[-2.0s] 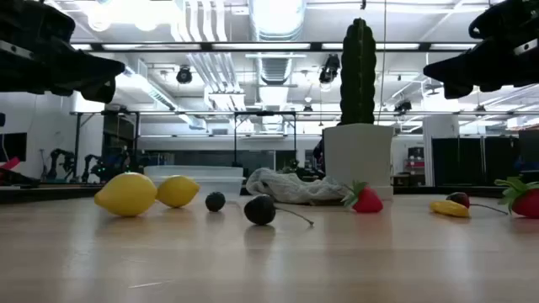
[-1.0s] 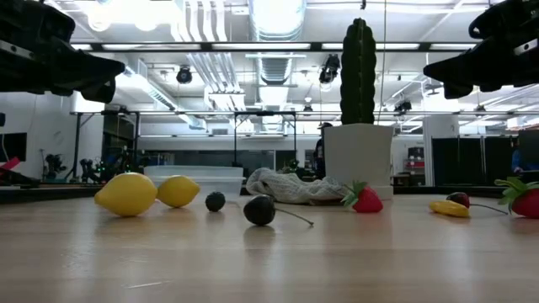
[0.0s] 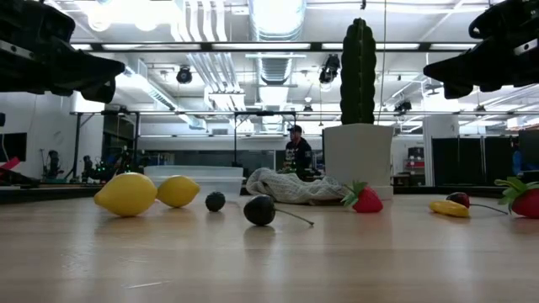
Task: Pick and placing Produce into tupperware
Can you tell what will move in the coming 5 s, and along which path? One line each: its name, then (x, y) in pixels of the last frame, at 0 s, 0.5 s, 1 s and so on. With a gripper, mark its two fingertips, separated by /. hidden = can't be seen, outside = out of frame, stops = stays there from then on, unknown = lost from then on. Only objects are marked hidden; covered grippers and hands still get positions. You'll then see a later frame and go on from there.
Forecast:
robot's left gripper: (118, 74)/(118, 74) (118, 74)/(118, 74) (118, 74)/(118, 74) (118, 71)/(118, 71) (120, 57)/(120, 57) (130, 65)/(130, 65) stops
robot's right gripper: (424, 73)/(424, 73) (424, 73)/(424, 73) (424, 73)/(424, 73) (424, 72)/(424, 72) (423, 69)/(423, 69) (422, 3)/(409, 15) (445, 44)/(430, 60) (507, 88)/(480, 99) (529, 152)/(500, 151) (521, 177)/(493, 171) (516, 186)/(490, 178)

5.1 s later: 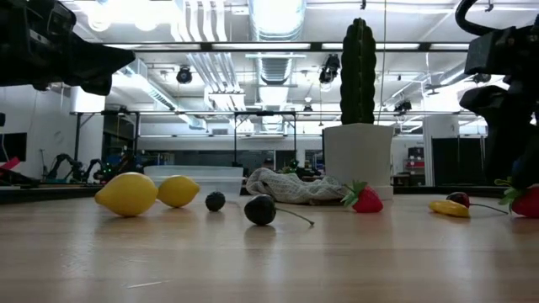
red strawberry: (526, 199) (526, 199) (525, 198) (525, 195) (525, 193) (440, 151) (355, 110) (272, 96) (215, 130) (217, 150) (217, 171)
robot's right gripper: (516, 186)/(490, 178) (520, 187)/(494, 180) (516, 195)/(492, 187) (508, 193)/(501, 190) (500, 183)/(500, 183) (450, 141)/(449, 141) (333, 91)/(333, 91) (264, 88)/(264, 88) (205, 118)/(205, 118) (206, 148)/(206, 148) (210, 153)/(210, 153)

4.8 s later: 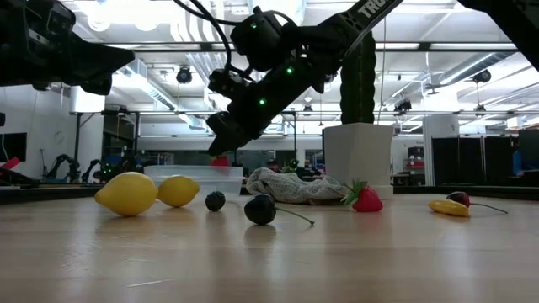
red strawberry: (219, 162) (214, 184) (222, 188) stops
robot's right gripper: (210, 152)/(210, 152) (209, 154)/(211, 152) (205, 126)/(210, 125) (255, 93)/(255, 93) (348, 82)/(345, 84) (444, 111)/(438, 113) (469, 156)/(453, 160) (474, 205)/(456, 200) (466, 209)/(449, 203) (465, 209)/(449, 203) (461, 207)/(454, 205)

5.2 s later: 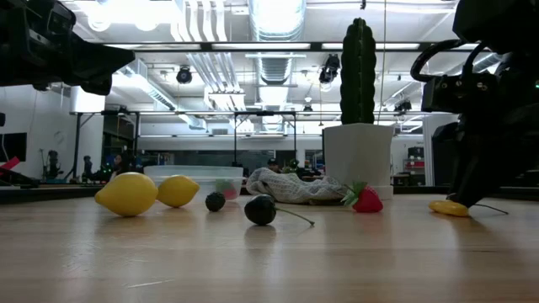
dark red cherry: (458, 201) (407, 158) (356, 115) (299, 112) (239, 119) (213, 144) (214, 166) (211, 190) stops
robot's right gripper: (459, 207)/(455, 205) (436, 184)/(433, 183) (355, 117)/(354, 118) (289, 100)/(289, 101) (219, 104)/(221, 103) (212, 149)/(214, 147) (211, 163)/(214, 161) (209, 163)/(215, 159) (206, 121)/(212, 119) (264, 21)/(265, 23) (335, 27)/(330, 30)

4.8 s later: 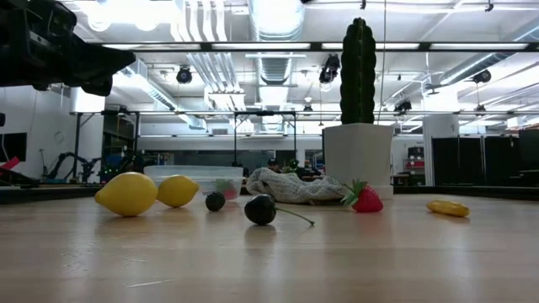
red strawberry: (364, 199) (364, 199) (364, 199) (364, 199) (364, 199) (364, 199) (364, 199) (364, 199) (364, 198) (366, 197) (357, 173)
robot's right gripper: outside/(303, 3) (353, 79)/(347, 78) (357, 120)/(350, 120) (359, 144)/(351, 143) (359, 182)/(350, 177) (348, 185)/(339, 178) (346, 193)/(338, 185) (346, 196)/(339, 188) (342, 192)/(341, 191) (343, 192)/(343, 192) (338, 181)/(337, 180)

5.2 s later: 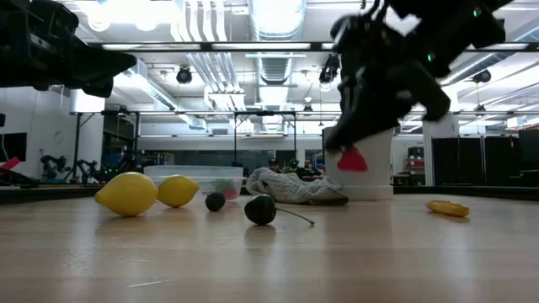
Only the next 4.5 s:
red strawberry: (349, 157) (334, 93) (294, 87) (230, 92) (203, 136) (211, 157) (214, 161) (209, 182) (208, 188) (208, 188)
robot's right gripper: (326, 147)/(326, 147) (313, 80)/(313, 80) (281, 73)/(281, 73) (208, 79)/(208, 79) (188, 130)/(188, 130) (199, 151)/(199, 151) (200, 153)/(200, 153) (200, 153)/(201, 152) (193, 119)/(195, 118) (224, 13)/(224, 14)

